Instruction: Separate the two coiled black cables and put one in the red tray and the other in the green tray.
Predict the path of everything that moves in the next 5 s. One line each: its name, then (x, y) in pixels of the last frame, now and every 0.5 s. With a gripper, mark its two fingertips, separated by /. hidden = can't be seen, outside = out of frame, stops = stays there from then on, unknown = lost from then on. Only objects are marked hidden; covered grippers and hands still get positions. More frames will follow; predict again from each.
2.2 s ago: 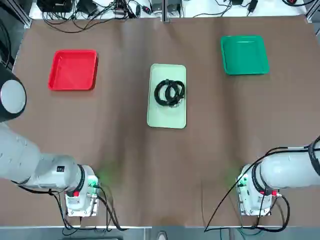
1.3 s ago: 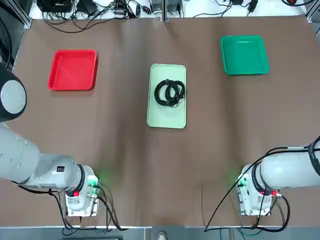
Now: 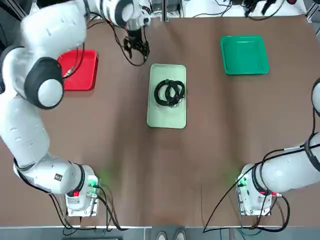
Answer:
large coiled black cable: (169, 93) (169, 93) (169, 93) (169, 93) (169, 91) (166, 81) (169, 69) (176, 53) (180, 51) stops
small coiled black cable: (174, 92) (174, 92) (174, 92) (174, 92) (175, 90) (171, 80) (174, 67) (183, 51) (187, 49) (188, 50) (189, 50)
left gripper: (131, 58)/(146, 60) (147, 75)/(160, 76) (152, 87)/(164, 88) (155, 89)/(163, 89) (158, 88)/(162, 88) (155, 74)/(158, 74) (158, 61)/(161, 60) (163, 47)/(166, 46) (166, 46)/(169, 45) stops
right gripper: (246, 16)/(262, 14) (225, 31)/(238, 36) (214, 38)/(225, 47) (218, 41)/(222, 54) (212, 43)/(215, 55) (206, 47)/(210, 56) (206, 49)/(210, 58) (202, 47)/(203, 56) (199, 44)/(199, 53) (198, 44)/(198, 51) (197, 44)/(198, 49)

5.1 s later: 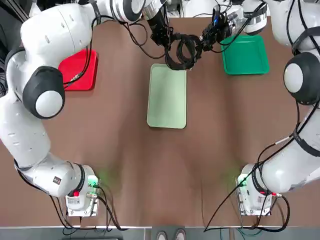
large coiled black cable: (182, 53) (182, 53) (171, 53) (137, 47) (107, 47) (83, 55) (71, 64) (75, 72) stops
small coiled black cable: (189, 50) (196, 50) (230, 49) (241, 49) (247, 49) (245, 48) (244, 49) (241, 52) (235, 61) stops
left gripper: (167, 48)/(170, 47) (169, 49)/(171, 47) (159, 47)/(162, 46) (125, 40)/(128, 39) (95, 39)/(98, 38) (72, 48)/(74, 46) (56, 53)/(61, 51) (53, 52)/(62, 51) (46, 28)/(59, 26) (48, 16)/(62, 15) (49, 12)/(63, 12)
right gripper: (197, 44)/(198, 49) (203, 48)/(206, 50) (223, 43)/(226, 46) (239, 43)/(242, 45) (248, 42)/(250, 44) (246, 42)/(249, 44) (244, 43)/(247, 45) (241, 46)/(243, 47) (241, 47)/(245, 48) (241, 43)/(246, 44) (251, 23)/(262, 22)

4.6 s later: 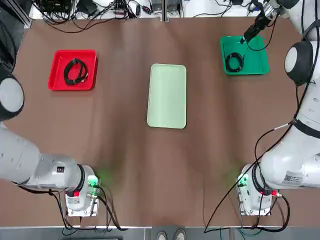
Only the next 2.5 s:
right gripper: (241, 42)/(246, 43) (253, 19)/(266, 17) outside outside outside outside

